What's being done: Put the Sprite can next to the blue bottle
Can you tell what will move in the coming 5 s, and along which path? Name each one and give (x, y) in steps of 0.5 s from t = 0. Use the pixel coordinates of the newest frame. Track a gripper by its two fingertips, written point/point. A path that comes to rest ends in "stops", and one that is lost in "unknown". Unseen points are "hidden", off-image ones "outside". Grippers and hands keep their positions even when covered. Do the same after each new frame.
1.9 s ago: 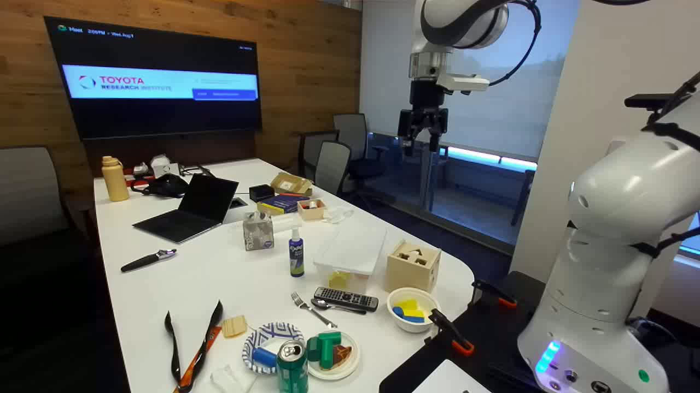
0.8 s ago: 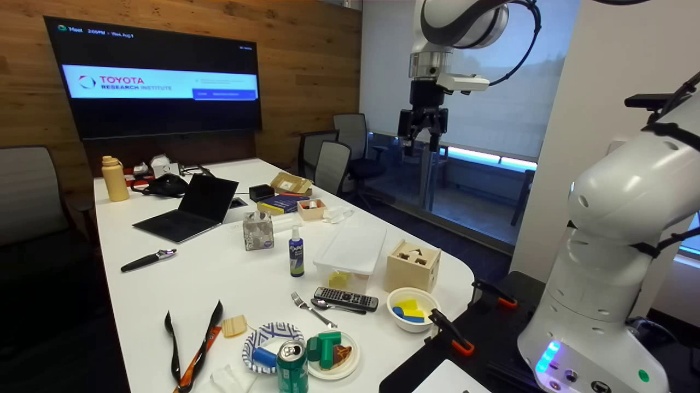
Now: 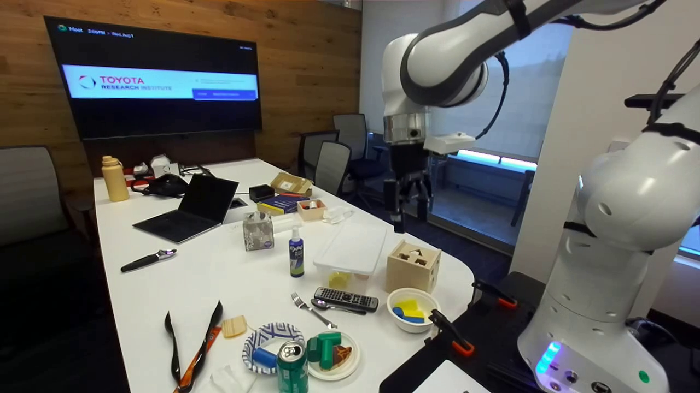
gripper: (420, 219)/(399, 230) (382, 264)/(351, 279) (364, 328)/(326, 358) (358, 332)/(321, 364) (335, 328)/(298, 359) (312, 358)/(277, 390) (299, 369)/outside (307, 335)/(272, 362) (316, 342)/(282, 368) (315, 351)/(280, 376) (308, 351)/(273, 375)

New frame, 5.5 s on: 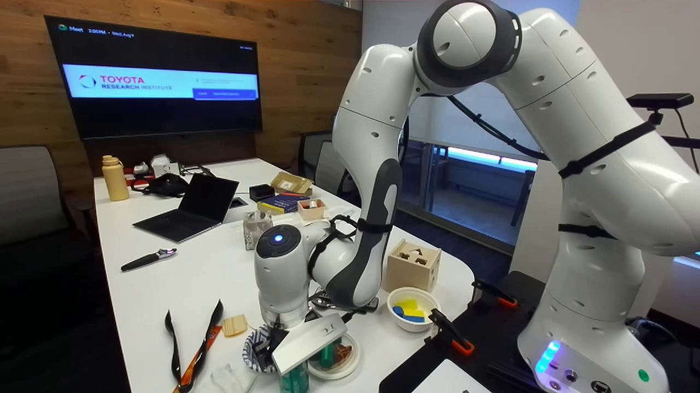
green Sprite can: (293, 372) (277, 337) (260, 303) (252, 289) (248, 291) (257, 284) (268, 278) (268, 280) (270, 277) stops
gripper: (300, 351)/(275, 367) (295, 340)/(274, 352) (270, 289)/(249, 296) (259, 270)/(239, 276) (258, 281)/(238, 286) (262, 278)/(243, 283) (277, 270)/(259, 274) (278, 274)/(261, 277) (285, 266)/(260, 269) (287, 260)/(261, 264) (283, 239)/(257, 242)

